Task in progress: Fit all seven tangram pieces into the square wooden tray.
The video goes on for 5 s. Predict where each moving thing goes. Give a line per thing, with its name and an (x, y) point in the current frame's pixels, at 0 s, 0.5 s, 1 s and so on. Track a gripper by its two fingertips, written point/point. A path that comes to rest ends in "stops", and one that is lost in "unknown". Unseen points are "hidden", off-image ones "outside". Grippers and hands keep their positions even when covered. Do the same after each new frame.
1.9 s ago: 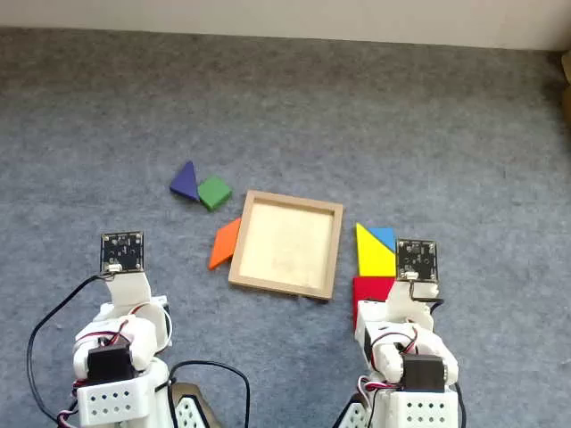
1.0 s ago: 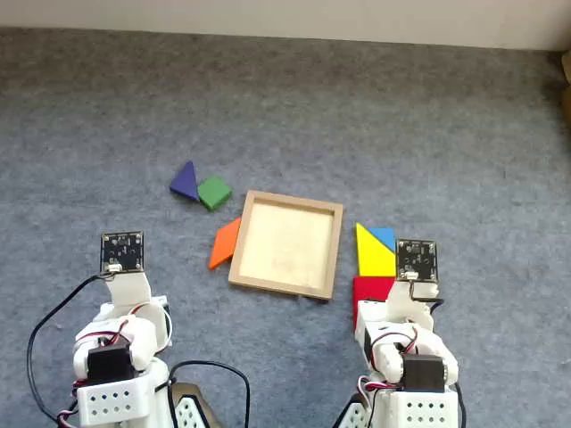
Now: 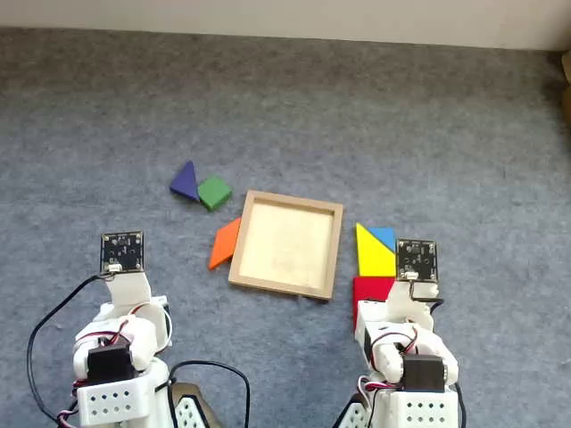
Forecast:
right gripper: (378, 301)/(387, 303) (384, 293)/(393, 295) (390, 285)/(399, 288) (382, 264)/(392, 266) (371, 246)/(384, 244) (364, 250)/(386, 240) (398, 248)/(424, 236) (378, 251)/(412, 235) (364, 261)/(401, 238) (362, 262)/(399, 239) (360, 268)/(397, 243)

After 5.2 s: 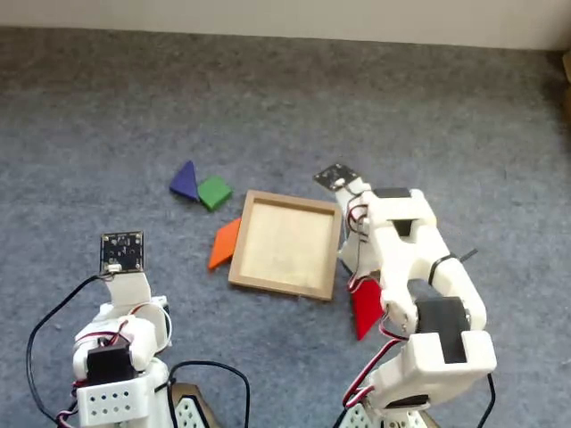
large yellow triangle: (386, 251) (386, 251) (386, 251) (386, 251) (388, 250) (386, 238) (376, 212) (372, 208) (385, 227) (403, 250) (406, 255)
small light blue triangle: hidden hidden hidden hidden hidden hidden (416, 223) hidden hidden hidden (432, 239)
square wooden tray: (286, 244) (286, 244) (286, 244) (286, 244) (286, 244) (286, 244) (286, 244) (286, 244) (286, 253) stops
right gripper: (360, 271)/(396, 244) (360, 270)/(397, 244) (361, 268)/(399, 245) (364, 266)/(398, 247) (368, 260)/(396, 244) (370, 241)/(395, 228) (366, 211)/(390, 202) (362, 203)/(386, 196) (366, 220)/(389, 213) (387, 235)/(412, 225) (395, 234)/(426, 236)

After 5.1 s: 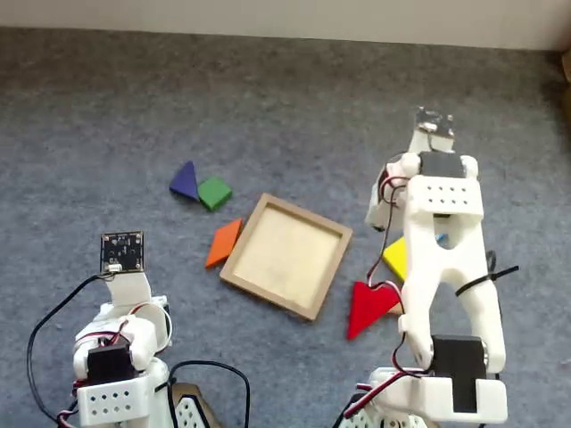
large yellow triangle: (406, 255) (406, 258) (406, 259) (406, 259) (406, 259) (408, 259) (408, 256) (406, 257) (400, 252) (385, 247) (351, 253)
right gripper: (395, 234)/(428, 238) (385, 246)/(419, 254) (393, 244)/(426, 254) (389, 249)/(425, 256) (386, 252)/(423, 259) (391, 252)/(425, 259) (392, 247)/(421, 253) (392, 248)/(416, 253) (388, 243)/(407, 246) (373, 237)/(390, 238) (330, 248)/(345, 246)

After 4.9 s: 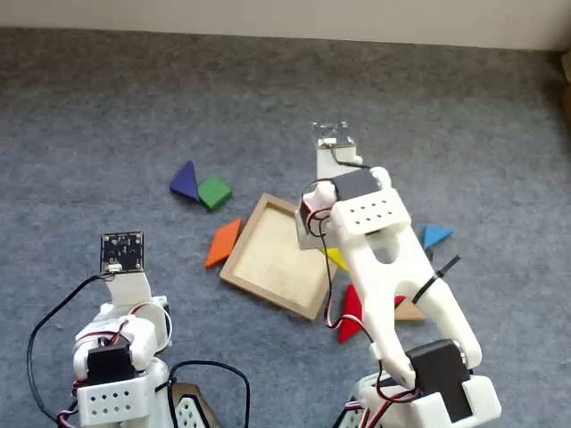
large yellow triangle: (349, 256) (360, 243) (360, 243) (360, 243) (355, 243) (334, 244) (325, 253) (316, 262) (310, 262) (303, 250) (311, 265)
right gripper: (336, 247)/(352, 245) (305, 253)/(315, 251) (342, 250)/(358, 250) (384, 244)/(407, 248) (357, 241)/(379, 242) (337, 243)/(356, 243) (338, 248)/(354, 247) (339, 254)/(351, 251) (337, 264)/(348, 261) (325, 248)/(335, 244) (312, 251)/(322, 247)

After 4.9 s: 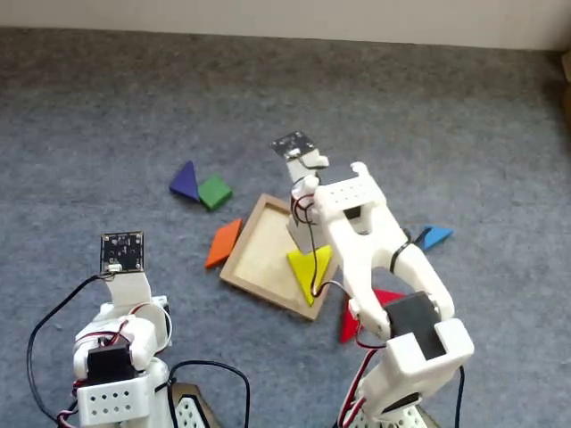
large red triangle: (364, 308) (364, 308) (364, 308) (364, 308) (364, 308) (364, 308) (364, 308) (364, 310) (373, 322) (373, 320) (372, 317)
right gripper: (312, 251)/(322, 246) (313, 255)/(323, 251) (319, 280)/(329, 276) (352, 272)/(362, 268) (379, 273)/(393, 272) (403, 281)/(424, 284) (361, 298)/(395, 302) (350, 305)/(390, 309) (350, 313)/(390, 317) stops

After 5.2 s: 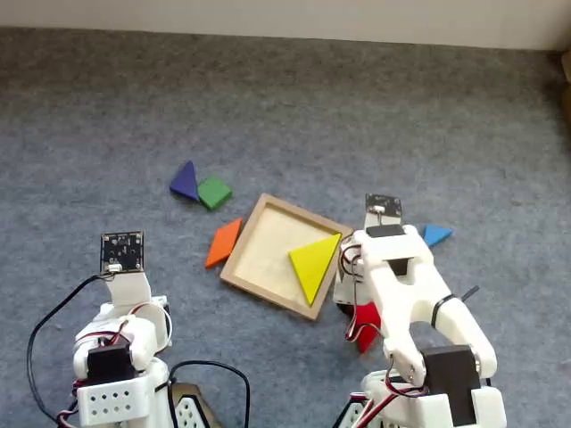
large red triangle: (372, 316) (371, 307) (372, 303) (372, 301) (372, 301) (371, 299) (370, 298) (370, 298) (374, 300) (356, 306) (347, 306)
right gripper: (348, 314)/(391, 318) (343, 301)/(387, 309) (344, 285)/(389, 294) (344, 280)/(391, 290) (345, 286)/(392, 296) (351, 274)/(397, 281) (351, 273)/(396, 280) (346, 284)/(390, 294) (344, 284)/(384, 292) (352, 276)/(381, 280) (362, 273)/(388, 273)

